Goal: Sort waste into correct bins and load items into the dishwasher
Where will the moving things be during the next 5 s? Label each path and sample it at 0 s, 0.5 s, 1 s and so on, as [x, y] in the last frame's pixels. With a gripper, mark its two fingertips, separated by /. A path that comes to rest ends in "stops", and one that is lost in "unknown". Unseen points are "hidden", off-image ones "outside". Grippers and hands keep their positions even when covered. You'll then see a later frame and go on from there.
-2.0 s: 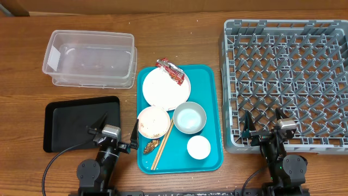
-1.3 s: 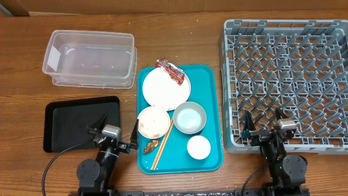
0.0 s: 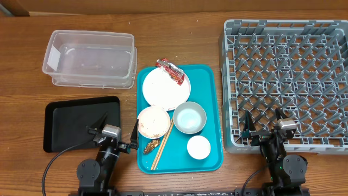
crumpled white napkin: [163, 87] [163, 87] [163, 87] [163, 87] [163, 87] [163, 87] [163, 87] [163, 87] [148, 66] [113, 66] [105, 68]
robot's left gripper: [108, 113]/[137, 121] [109, 113]/[137, 120] [111, 119]/[137, 123] [108, 115]/[135, 114] [111, 103]/[137, 100] [134, 77]/[158, 78] [152, 85]/[167, 87] [159, 94]/[159, 94] [142, 61]/[142, 61] [100, 46]/[104, 46] [135, 53]/[149, 51]
robot's right gripper: [248, 112]/[276, 109] [248, 112]/[276, 108] [250, 113]/[275, 113] [254, 108]/[282, 112] [248, 106]/[276, 108] [247, 107]/[275, 108] [247, 108]/[274, 110] [246, 107]/[274, 109] [248, 106]/[276, 109] stops

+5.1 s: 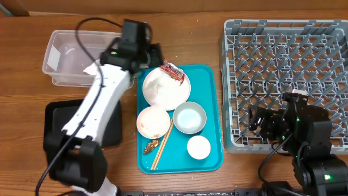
crumpled white napkin: [161, 96] [161, 96] [161, 96] [161, 96] [161, 96] [161, 96] [161, 96] [161, 96] [140, 83] [116, 69] [115, 69]
red snack wrapper: [171, 71] [171, 71] hidden hidden hidden [111, 68] [109, 65] [109, 65] hidden hidden hidden
robot's left gripper: [146, 58]/[162, 54] [172, 72]/[186, 68] [177, 77]/[177, 77] [172, 63]/[172, 63] [124, 51]/[125, 50] [125, 62]/[141, 58] [144, 82]/[162, 82] [154, 91]/[154, 91] [140, 67]/[140, 67] [92, 56]/[95, 55] [97, 69]/[113, 64]

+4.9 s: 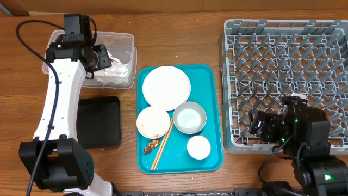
white cup: [198, 147] [198, 147] [197, 147] [196, 133] [198, 98] [205, 89] [207, 91] [207, 92] [208, 94] [238, 98] [309, 101]
robot's left gripper: [90, 65]/[105, 60] [147, 96]/[165, 98] [179, 131]/[195, 140] [184, 147]/[184, 147] [187, 99]/[187, 99] [192, 91]/[192, 91] [195, 92]/[195, 92] [197, 94]/[197, 94] [193, 98]/[199, 97] [143, 95]/[155, 93] [119, 90]/[134, 87]
robot's right gripper: [251, 112]/[279, 116] [251, 112]/[279, 117] [251, 113]/[279, 117] [251, 113]/[280, 117] [248, 105]/[275, 109] [212, 106]/[224, 93] [211, 106]/[214, 87] [212, 103]/[214, 90] [212, 104]/[213, 92] [236, 91]/[247, 91] [325, 89]/[340, 102]

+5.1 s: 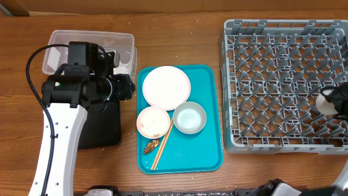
white cup: [328, 102] [324, 115] [321, 118] [321, 118] [321, 118] [321, 118] [321, 118] hidden hidden hidden hidden
pale grey bowl: [189, 118] [189, 118] [189, 118] [189, 118] [189, 118] [190, 117] [192, 108] [235, 62] hidden hidden hidden
robot's left gripper: [119, 90]/[134, 87] [118, 90]/[135, 88] [116, 91]/[137, 88] [113, 92]/[135, 89] stops
robot's right gripper: [332, 95]/[345, 110] [325, 104]/[340, 120] [317, 86]/[332, 105] [237, 78]/[257, 81] [198, 104]/[216, 102] [202, 112]/[208, 112] [207, 114]/[207, 114] [249, 63]/[249, 63] outside outside [334, 67]/[334, 67]

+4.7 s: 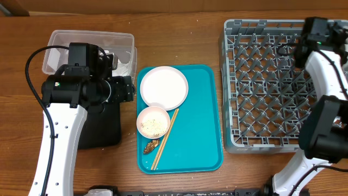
pink bowl: [153, 122] [153, 122] [153, 122] [153, 122] [153, 122] [153, 122] [150, 120] [125, 110] [106, 104] [100, 102] [96, 100]
portion of rice: [153, 125] [153, 125] [153, 125] [153, 125] [153, 125] [153, 125] [150, 123] [124, 114] [102, 115] [97, 121] [97, 121]
robot's left gripper: [113, 93]/[135, 90] [113, 93]/[135, 90] [112, 94]/[135, 90] [110, 98]/[133, 95] [142, 110]/[163, 112] [164, 125]/[175, 128] [166, 129]/[166, 129] [144, 108]/[144, 108] [110, 100]/[110, 100] [96, 96]/[96, 96] [90, 95]/[90, 95]
robot's right gripper: [346, 62]/[346, 63] [328, 73]/[329, 73] [305, 76]/[310, 77] [238, 72]/[246, 74] [248, 85]/[260, 87] [250, 84]/[262, 86] stops

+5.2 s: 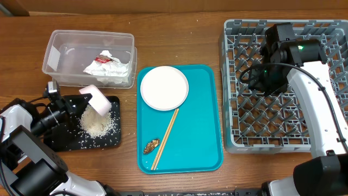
pink bowl: [96, 100] [100, 102] [111, 103] [151, 102] [189, 119] [189, 119] [190, 119] [190, 119] [189, 120] [200, 102] [230, 47]
robot's left gripper: [91, 95]/[91, 95] [90, 95]/[90, 95] [104, 97]/[104, 97] [162, 102]/[162, 102] [203, 128]/[203, 128] [182, 112]/[197, 117] [115, 91]/[143, 86] [102, 96]/[130, 88] stops
robot's right gripper: [250, 86]/[262, 88] [250, 87]/[262, 90] [253, 91]/[264, 93] [275, 88]/[286, 93] [273, 88]/[284, 92] [270, 87]/[282, 92] [224, 88]/[238, 88] [202, 108]/[215, 107] [200, 119]/[211, 118] [207, 123]/[207, 123] [262, 48]/[262, 48]

